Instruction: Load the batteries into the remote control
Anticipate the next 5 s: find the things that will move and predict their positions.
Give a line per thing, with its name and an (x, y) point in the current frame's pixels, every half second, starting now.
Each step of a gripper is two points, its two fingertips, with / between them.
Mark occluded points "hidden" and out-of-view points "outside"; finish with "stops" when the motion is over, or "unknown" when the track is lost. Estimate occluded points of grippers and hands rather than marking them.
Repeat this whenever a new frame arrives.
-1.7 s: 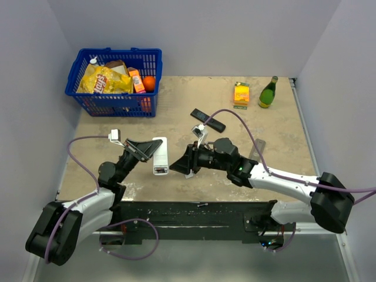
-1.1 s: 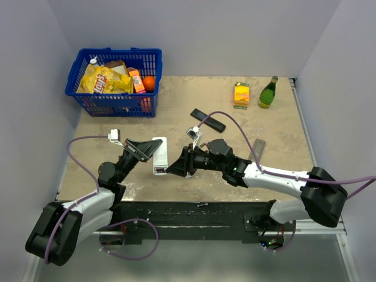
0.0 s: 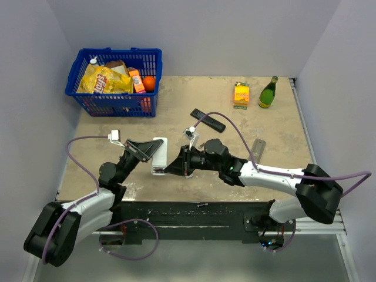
white remote control: (159, 156) (160, 158) (159, 157) (157, 155) (155, 153) (156, 152) (150, 148) (141, 142) (134, 141) stops
robot's left gripper: (162, 140)/(162, 140) (165, 143)/(165, 143) (170, 150)/(170, 150) (166, 142)/(166, 143) (164, 140)/(164, 140) (163, 139)/(163, 140) (158, 136)/(160, 136) (148, 130)/(151, 130) (138, 130)/(142, 130) stops
robot's right gripper: (164, 170)/(165, 169) (170, 169)/(170, 168) (170, 165)/(171, 165) (166, 170)/(172, 164) (160, 166)/(163, 163) (159, 166)/(161, 164) (168, 165)/(180, 153) (183, 181)/(194, 164) (184, 186)/(196, 172) (177, 193)/(187, 179) (180, 185)/(189, 171)

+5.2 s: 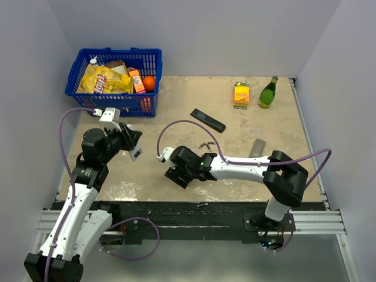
white remote control: (133, 142) (133, 142) (133, 142) (133, 142) (134, 143) (140, 148) (148, 155) stops
robot's left gripper: (137, 131)/(140, 132) (137, 131)/(140, 132) (137, 131)/(140, 132) (138, 132)/(141, 132) (138, 133)/(142, 133) (144, 136)/(147, 136) (153, 147)/(155, 147) (156, 144)/(157, 144) stops
robot's right gripper: (179, 181)/(186, 168) (181, 181)/(187, 168) (180, 181)/(185, 171) (180, 182)/(186, 171) (180, 183)/(185, 173) (182, 183)/(187, 175) (174, 170)/(181, 161) (162, 171)/(169, 162) stops

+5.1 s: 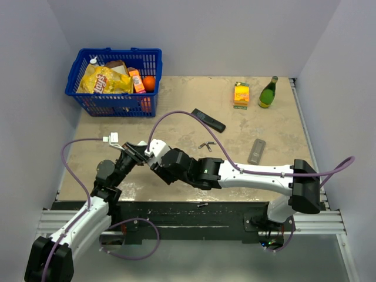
robot's right gripper: (160, 172)/(167, 162) (160, 172)/(167, 163) (160, 172)/(167, 163) (161, 173)/(168, 164) (162, 172)/(169, 163) (161, 171)/(169, 162) (161, 171)/(169, 162) (161, 173)/(170, 161) (160, 173)/(173, 158) (160, 168)/(175, 151) (169, 164)/(184, 158)

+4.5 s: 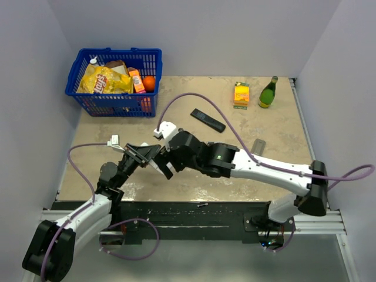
robot's left gripper: (159, 146)/(159, 145) (159, 145)/(159, 144) (159, 144)/(159, 143) (160, 144)/(160, 143) (160, 144)/(160, 143) (160, 144)/(160, 144) (159, 144)/(159, 143) (155, 141)/(154, 141) (154, 141)/(153, 140) (156, 142)/(156, 141) (157, 142)/(156, 141)
robot's right gripper: (160, 167)/(176, 150) (169, 165)/(184, 159) (167, 164)/(178, 164) (167, 165)/(174, 166) (167, 166)/(173, 167) (166, 166)/(171, 166) (165, 165)/(169, 166) (161, 162)/(166, 164) (159, 163)/(163, 164) (157, 164)/(170, 166) (170, 166)/(180, 166)

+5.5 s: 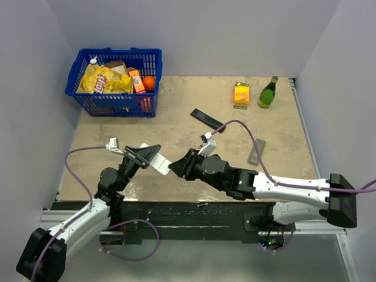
robot's left gripper: (159, 146)/(159, 145) (160, 145)/(161, 144) (161, 146)/(161, 145) (161, 146)/(161, 145) (161, 146)/(162, 145) (162, 146)/(163, 146) (162, 146)/(163, 146) (164, 147)/(165, 147) stops

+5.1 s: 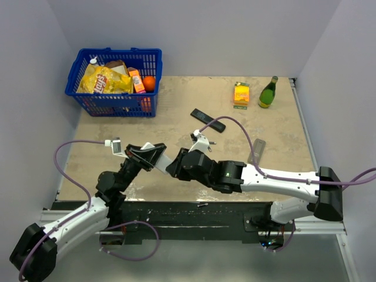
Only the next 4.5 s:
white remote control: (158, 159) (161, 154) (164, 154) (165, 154) (167, 155) (173, 158) (174, 154) (170, 145) (161, 139) (161, 138)
robot's left gripper: (165, 146)/(167, 147) (168, 140)/(169, 141) (170, 142)/(172, 142) (172, 143)/(174, 143) (167, 140)/(174, 141) (137, 129)/(154, 129) (104, 131)/(127, 129) (105, 135)/(129, 133) stops
robot's right gripper: (167, 167)/(172, 167) (168, 159)/(183, 159) (164, 173)/(180, 157) (160, 168)/(171, 156) (165, 168)/(174, 158) (173, 171)/(182, 162) (178, 170)/(188, 162) (170, 157)/(180, 150) (159, 148)/(169, 143) (158, 146)/(168, 142)

